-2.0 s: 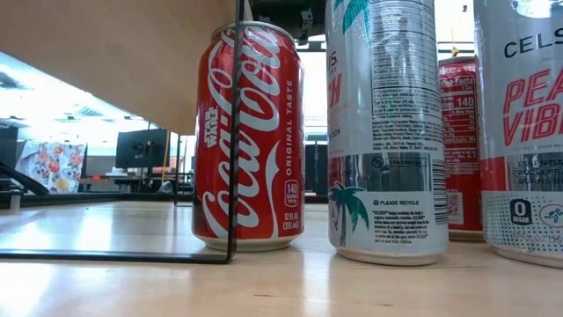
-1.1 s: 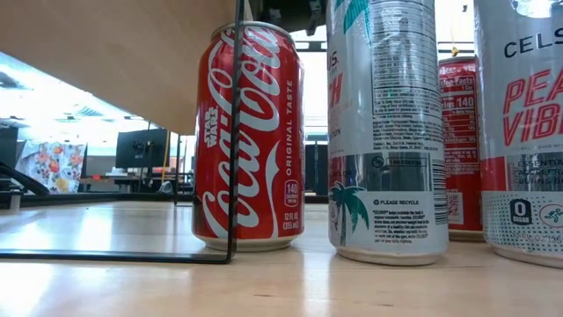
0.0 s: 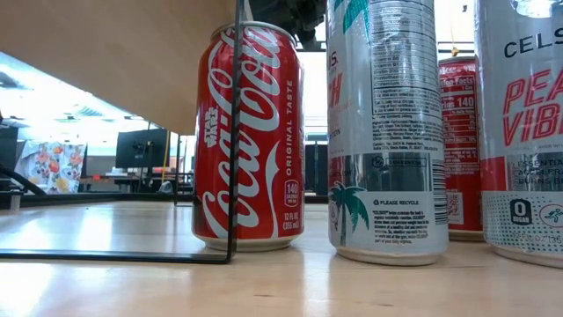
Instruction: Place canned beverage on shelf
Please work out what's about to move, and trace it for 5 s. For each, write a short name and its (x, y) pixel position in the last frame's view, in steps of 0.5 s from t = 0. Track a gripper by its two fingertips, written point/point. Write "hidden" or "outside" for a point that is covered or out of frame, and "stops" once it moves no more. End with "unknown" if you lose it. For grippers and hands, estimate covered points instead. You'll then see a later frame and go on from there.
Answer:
black robot gripper: (229, 53)/(259, 62) (229, 53)/(259, 62) (229, 53)/(259, 62) outside outside (484, 97)/(493, 110) outside outside outside (409, 114)/(405, 128) (386, 103)/(382, 116)

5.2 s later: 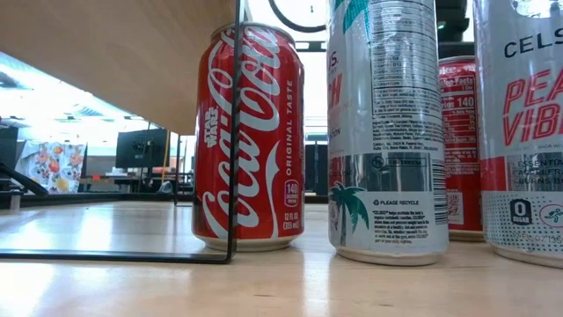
black robot gripper: (374, 97)/(369, 110) outside (282, 17)/(296, 41) (266, 18)/(279, 42) (235, 22)/(248, 44) (227, 16)/(243, 38) (236, 15)/(252, 37) (280, 37)/(292, 57) (352, 90)/(359, 106) (388, 131)/(387, 143) (396, 155)/(387, 159)

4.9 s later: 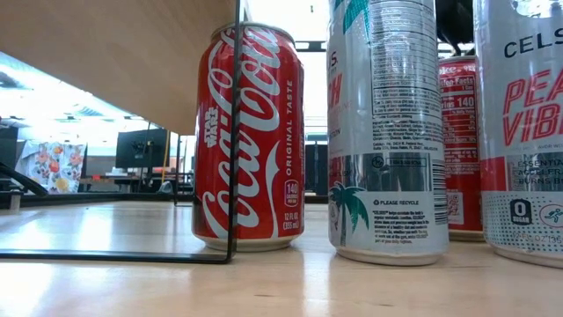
red Coca-Cola can: hidden hidden hidden (315, 72) (266, 30) (239, 11) stops
black robot gripper: (396, 154)/(387, 158) (396, 158)/(387, 163) (370, 128)/(365, 135) (292, 51)/(304, 69) (250, 18)/(264, 37) (229, 4)/(245, 22) (233, 0)/(255, 22) outside (303, 19)/(333, 40) (305, 60)/(337, 75) (294, 45)/(311, 58)

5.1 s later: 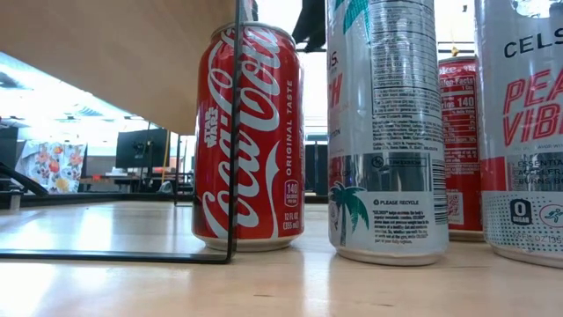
black robot gripper: (291, 39)/(304, 51) (292, 12)/(323, 18) outside outside outside outside outside outside outside outside outside

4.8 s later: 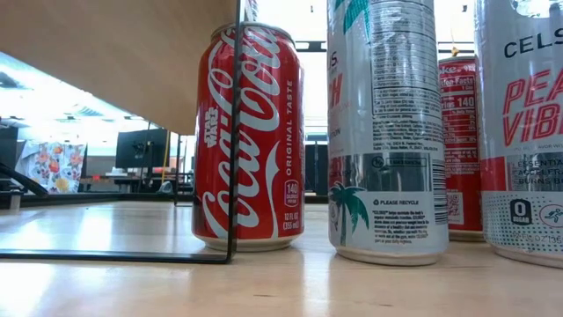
white Celsius peach can: (384, 110) (384, 110) (384, 110) (384, 110) (365, 89) (347, 69) (341, 94) (352, 112) (362, 140) (366, 151) (366, 151)
black robot gripper: outside outside outside outside outside outside (334, 35)/(327, 42) (349, 62)/(343, 70) (357, 86)/(352, 93) (366, 93)/(362, 102) (375, 88)/(370, 101)

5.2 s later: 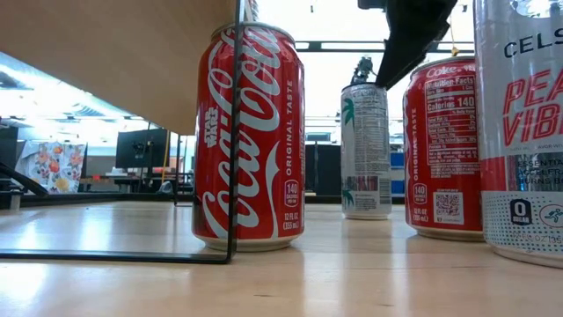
white Celsius peach can: (366, 151) (367, 152) (368, 153) (369, 154) (369, 155) (368, 155) (367, 155) (364, 152) (351, 126) (321, 13) (274, 0)
black robot gripper: (378, 86)/(374, 100) (412, 105)/(394, 120) (412, 101)/(394, 115) (407, 98)/(386, 111) (421, 113)/(406, 125) (411, 135)/(406, 143) (373, 154)/(377, 159) (353, 169)/(360, 171) (337, 129)/(345, 135) (308, 0)/(321, 13) outside

